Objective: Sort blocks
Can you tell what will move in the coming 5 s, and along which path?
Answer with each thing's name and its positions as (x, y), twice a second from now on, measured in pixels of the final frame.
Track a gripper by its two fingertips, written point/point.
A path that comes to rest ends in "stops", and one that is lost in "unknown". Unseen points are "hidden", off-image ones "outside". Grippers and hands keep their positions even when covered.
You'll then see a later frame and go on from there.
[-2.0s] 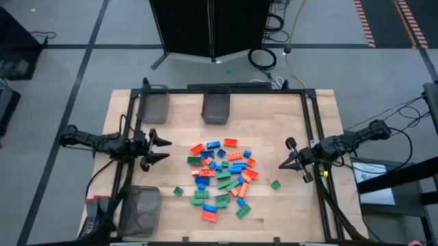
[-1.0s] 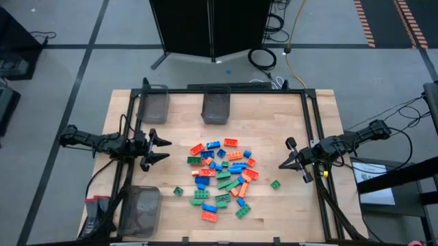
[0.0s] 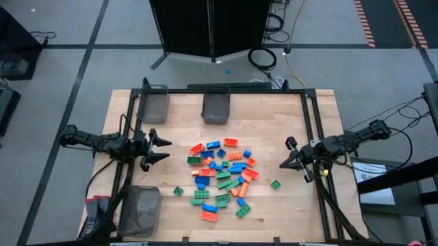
robot's left gripper: (172, 145)/(170, 156) (172, 145)/(170, 156) (171, 142)/(170, 154) (169, 140)/(168, 152) (169, 141)/(167, 153) (168, 140)/(166, 152) (152, 152)/(143, 165) (159, 139)/(155, 151) (164, 137)/(166, 148) stops
robot's right gripper: (279, 168)/(279, 167) (280, 167)/(280, 166) (283, 164)/(283, 163) (281, 155)/(281, 154) (280, 152)/(280, 151) (284, 135)/(284, 134) (268, 140)/(268, 139) (271, 144)/(271, 143) (290, 155)/(291, 155) (272, 178)/(276, 172) (280, 183)/(289, 173)

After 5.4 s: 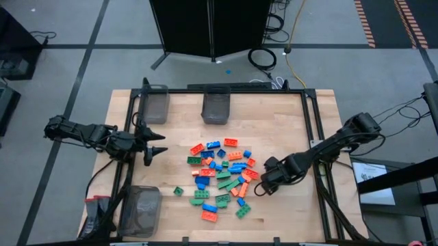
robot's right gripper: (272, 185)/(281, 177) (270, 188)/(280, 180) (273, 188)/(281, 182) (265, 181)/(268, 177) (235, 127)/(239, 123) (224, 91)/(228, 89) (219, 99)/(222, 96) (212, 101)/(219, 93) (230, 135)/(233, 125) (231, 146)/(233, 136) (227, 145)/(228, 135)

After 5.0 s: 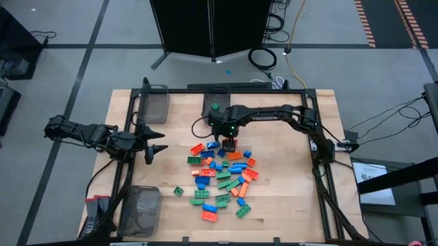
long red block: (231, 142) (231, 142) (233, 142) (200, 121) (177, 91) (175, 90) (174, 98) (172, 117) (166, 128) (163, 129) (162, 130)
robot's left gripper: (165, 136)/(168, 146) (165, 136)/(168, 146) (165, 136)/(168, 146) (165, 136)/(168, 146) (166, 139)/(168, 149) (168, 134)/(170, 146) (160, 114)/(165, 125) (163, 123)/(165, 137) (167, 124)/(169, 139) stops
robot's right gripper: (227, 145)/(228, 135) (230, 144)/(231, 136) (234, 144)/(234, 139) (202, 127)/(203, 122) (171, 90)/(172, 85) (170, 92)/(171, 88) (175, 101)/(175, 96) (169, 125)/(168, 119) (165, 136)/(163, 129) (162, 133)/(160, 126) (160, 133)/(158, 127)

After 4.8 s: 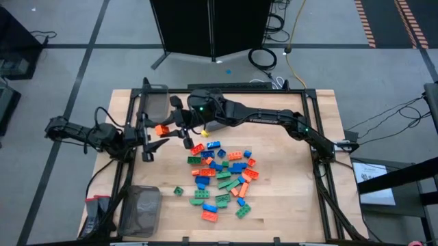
long red block: (162, 130) (162, 129) (161, 122) (151, 101) (150, 90) (153, 88) (157, 93) (156, 96) stops
robot's left gripper: (168, 125)/(170, 139) (169, 127)/(171, 136) (169, 122)/(171, 128) (149, 96)/(154, 99) (149, 90)/(154, 92) (151, 90)/(156, 93) (153, 96)/(159, 100) (161, 99)/(170, 106) (177, 116)/(179, 127) (170, 120)/(172, 133) (170, 120)/(172, 134)
robot's right gripper: (160, 134)/(158, 127) (160, 134)/(158, 127) (163, 132)/(160, 118) (196, 108)/(196, 91) (225, 117)/(225, 102) (228, 125)/(227, 110) (228, 126)/(228, 111) (228, 138)/(227, 123) (202, 167)/(199, 154) (193, 161)/(192, 150) (191, 161)/(191, 150)

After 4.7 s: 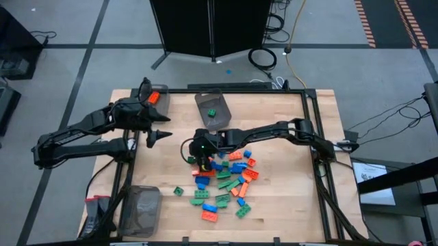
robot's right gripper: (193, 161)/(192, 150) (192, 163)/(192, 152) (193, 163)/(193, 154) (194, 160)/(194, 157) (195, 161)/(195, 160) (195, 167)/(194, 160) (191, 169)/(189, 161) (193, 161)/(192, 153) (192, 161)/(189, 147) (194, 164)/(192, 150) (194, 159)/(193, 149)

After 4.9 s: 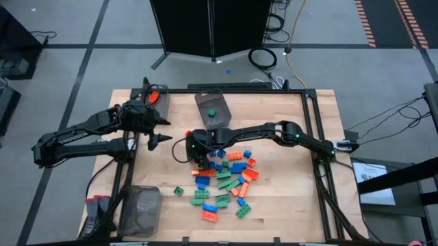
robot's right gripper: (195, 161)/(194, 149) (193, 155)/(193, 153) (193, 155)/(193, 154) (194, 164)/(193, 155) (195, 166)/(193, 155) (191, 159)/(189, 149) (189, 160)/(187, 149) (182, 164)/(179, 153) (180, 164)/(176, 154) (196, 155)/(195, 143) (224, 178)/(223, 166)

